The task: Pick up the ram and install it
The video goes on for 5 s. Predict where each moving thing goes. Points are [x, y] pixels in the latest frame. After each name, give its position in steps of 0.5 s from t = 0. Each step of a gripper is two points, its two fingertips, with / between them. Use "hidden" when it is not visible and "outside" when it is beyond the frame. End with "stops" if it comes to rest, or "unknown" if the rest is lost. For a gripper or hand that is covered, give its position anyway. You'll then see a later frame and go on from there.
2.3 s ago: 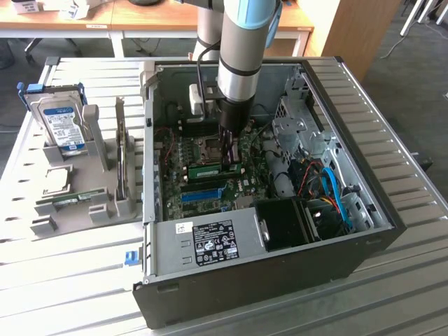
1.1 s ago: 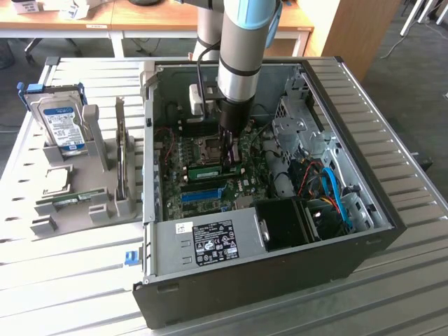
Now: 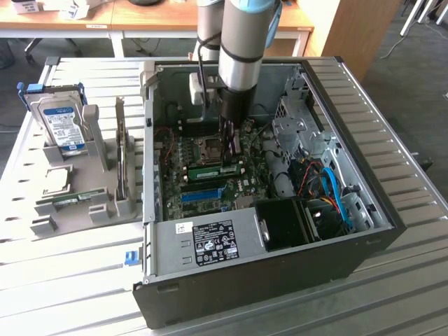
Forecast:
black robot gripper: [227, 167]/[225, 155] [228, 158]/[226, 147] [229, 150]/[227, 138] [230, 142]/[229, 130] [232, 134]/[230, 121] [232, 128]/[230, 116] [233, 125]/[231, 113] [233, 123]/[231, 112] stops

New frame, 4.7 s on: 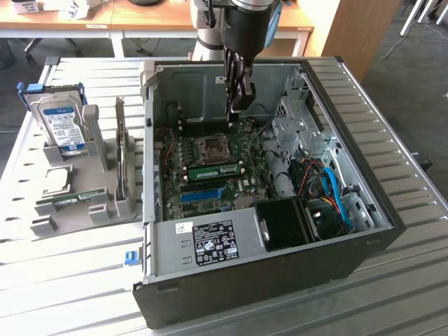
black robot gripper: [233, 123]/[231, 111] [233, 120]/[232, 115] [234, 119]/[233, 116] [237, 119]/[236, 116] [242, 118]/[242, 116] [247, 118]/[246, 116] [250, 119]/[249, 116] [249, 122]/[249, 119] [249, 125]/[248, 122] [249, 128]/[248, 125] [247, 132]/[247, 129]

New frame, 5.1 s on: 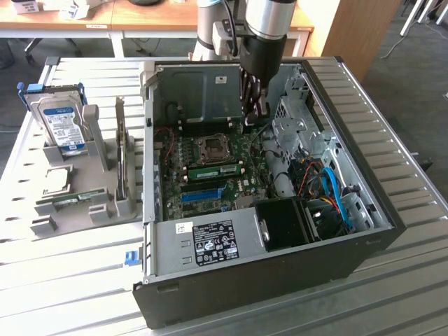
black robot gripper: [247, 133]/[246, 130] [247, 136]/[246, 134] [246, 140]/[245, 137] [245, 143]/[244, 140] [245, 146]/[244, 143] [244, 148]/[243, 146] [244, 151]/[243, 148] [243, 154]/[242, 151] [243, 156]/[242, 154] [242, 159]/[242, 156] [242, 160]/[242, 157]

